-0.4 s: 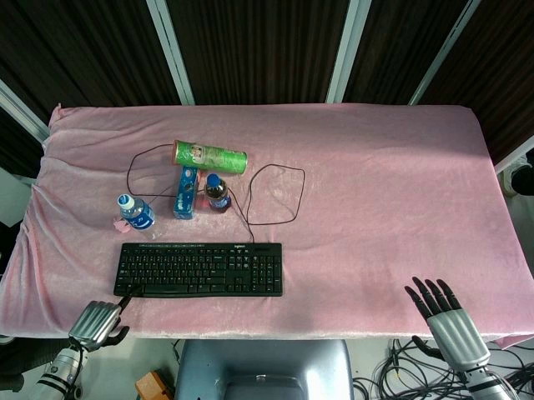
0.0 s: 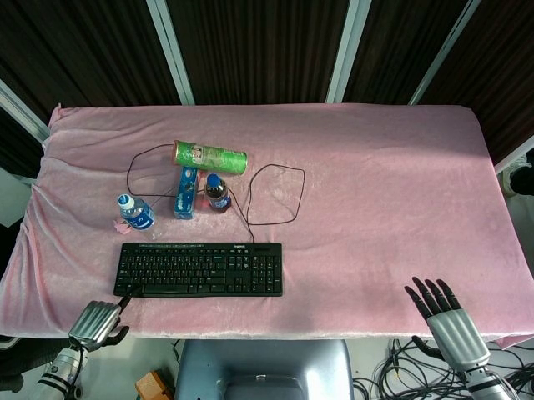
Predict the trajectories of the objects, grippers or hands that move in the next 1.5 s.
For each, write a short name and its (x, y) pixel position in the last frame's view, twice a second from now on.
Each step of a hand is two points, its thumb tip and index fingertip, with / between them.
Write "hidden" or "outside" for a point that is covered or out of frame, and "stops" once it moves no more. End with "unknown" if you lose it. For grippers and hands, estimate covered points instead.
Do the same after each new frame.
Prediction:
left robot hand: (128, 327)/(139, 287) (128, 326)/(139, 287) (124, 322)/(133, 282) (75, 347)/(72, 302)

